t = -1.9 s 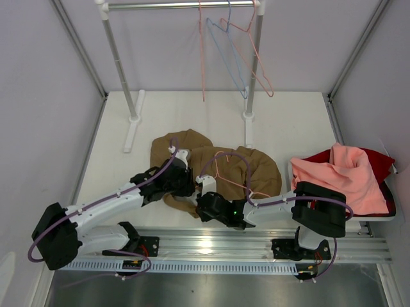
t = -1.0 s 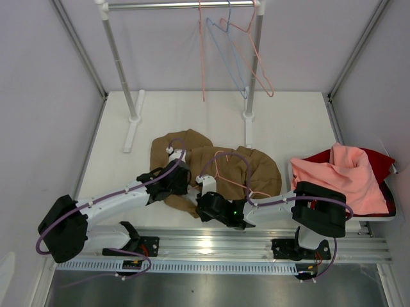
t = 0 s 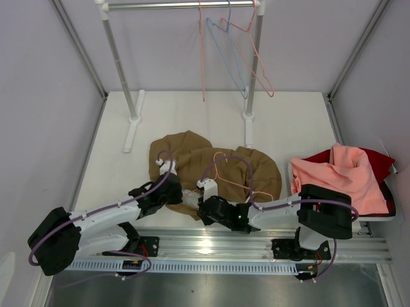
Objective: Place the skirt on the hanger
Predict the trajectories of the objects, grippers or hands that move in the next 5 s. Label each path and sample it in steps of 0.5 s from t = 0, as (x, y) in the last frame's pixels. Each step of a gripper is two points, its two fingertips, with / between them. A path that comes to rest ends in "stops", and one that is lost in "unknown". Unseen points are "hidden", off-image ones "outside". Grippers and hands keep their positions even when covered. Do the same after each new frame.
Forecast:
brown skirt: (215, 175) (215, 174) (216, 174) (217, 174) (223, 169) (225, 168) (226, 169) stops
robot's left gripper: (180, 194)/(181, 194) (186, 187)/(186, 187) (188, 187)/(188, 187) (191, 188)/(191, 188) (191, 187)/(191, 187) (187, 190)/(188, 190) (180, 188)/(181, 188) (180, 192)/(180, 192) (179, 193)/(180, 193) (179, 195)/(180, 194) (181, 193)/(185, 193)
robot's right gripper: (198, 213)/(198, 212) (199, 204)/(203, 202) (188, 205)/(198, 197) (193, 216)/(193, 216) (195, 197)/(195, 197) (199, 202)/(200, 202) (201, 203)/(212, 197) (218, 180)/(230, 178) (226, 170)/(238, 169) (229, 169)/(229, 169) (227, 166)/(227, 166)

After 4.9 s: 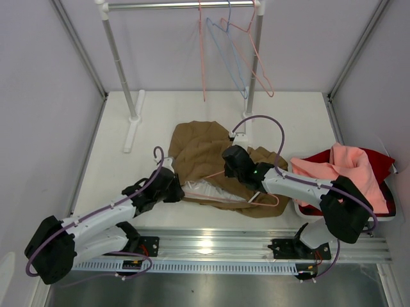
robot's left gripper: (180, 194)/(184, 194) (190, 186)/(196, 187) (194, 186)/(200, 188) (196, 185)/(201, 187) (200, 185)/(200, 185) (196, 177)/(196, 177) (188, 174)/(188, 174) (185, 173)/(185, 173) (183, 173)/(183, 173) (182, 174)/(182, 174) (179, 174)/(179, 174)

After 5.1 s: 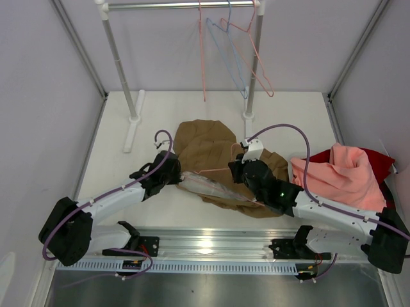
pink wire hanger: (233, 180) (234, 177) (232, 180) (231, 182) (230, 183) (230, 185) stops
robot's left gripper: (178, 174)/(178, 174) (176, 176)/(176, 176) (178, 171)/(178, 171) (178, 166)/(178, 166) (177, 166)/(177, 166) (177, 166)/(177, 166) (177, 166)/(177, 166) (177, 166)/(177, 166) (176, 164)/(176, 164) (178, 165)/(178, 165) (180, 166)/(180, 166)
robot's right gripper: (231, 163)/(231, 163) (233, 160)/(233, 160) (230, 164)/(230, 164) (227, 167)/(227, 167) (228, 168)/(228, 168) (229, 171)/(229, 171) stops

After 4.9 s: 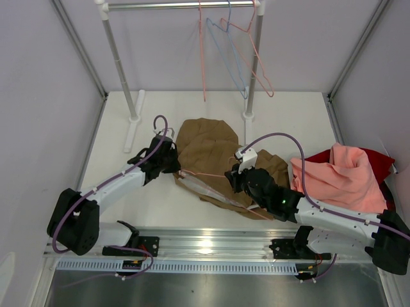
robot's left gripper: (179, 165)/(179, 165) (181, 165)/(181, 165) (182, 165)/(182, 165) (178, 172)/(179, 172) (176, 173)/(179, 173) (177, 174)/(179, 174) (179, 172)/(179, 172) (179, 170)/(179, 170) stops

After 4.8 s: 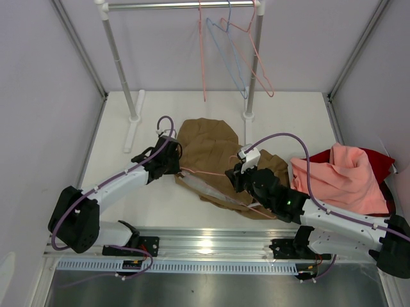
pink wire hanger: (229, 185) (228, 185) (228, 184) (228, 183) (227, 181) (226, 178) (225, 174) (225, 168) (224, 162) (222, 157) (222, 154)
robot's left gripper: (177, 167)/(177, 167) (180, 168)/(180, 168) (180, 168)/(180, 168) (181, 169)/(181, 169) (181, 167)/(181, 167) (182, 160)/(182, 160) (185, 158)/(185, 158) (187, 153)/(187, 153) (186, 147)/(189, 148) (189, 129)/(198, 133) (210, 131)/(215, 140)
robot's right gripper: (227, 171)/(227, 171) (225, 171)/(225, 171) (226, 169)/(226, 169) (227, 167)/(227, 167) (225, 165)/(225, 165) (223, 162)/(223, 162) (223, 158)/(223, 158) (222, 154)/(222, 154) (220, 148)/(220, 148) (219, 144)/(219, 144) (218, 136)/(218, 136)

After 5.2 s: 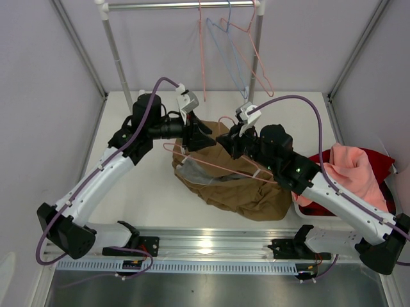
brown skirt: (231, 172) (231, 172) (232, 172) (232, 173) (231, 176) (227, 184) (218, 184) (187, 168) (159, 149) (154, 130) (149, 112)
pink wire hanger: (222, 153) (222, 153) (223, 153) (223, 152) (219, 155) (207, 153) (191, 147) (162, 121) (137, 93) (132, 74) (127, 56)
robot's left gripper: (212, 132)/(216, 142) (214, 139)/(217, 148) (215, 142)/(218, 148) (219, 142)/(220, 147) (222, 151)/(222, 151) (212, 148)/(212, 148) (196, 142)/(196, 142) (160, 125)/(160, 125) (134, 68)/(134, 68) (129, 35)/(129, 35) (121, 33)/(121, 33)
robot's right gripper: (218, 136)/(218, 136) (219, 136)/(219, 136) (220, 136)/(220, 136) (220, 135)/(220, 135) (222, 136)/(222, 136) (212, 136)/(219, 131) (216, 126)/(239, 115) (230, 114)/(255, 108) (231, 107)/(257, 101) (226, 92)/(251, 87) (222, 91)/(247, 86)

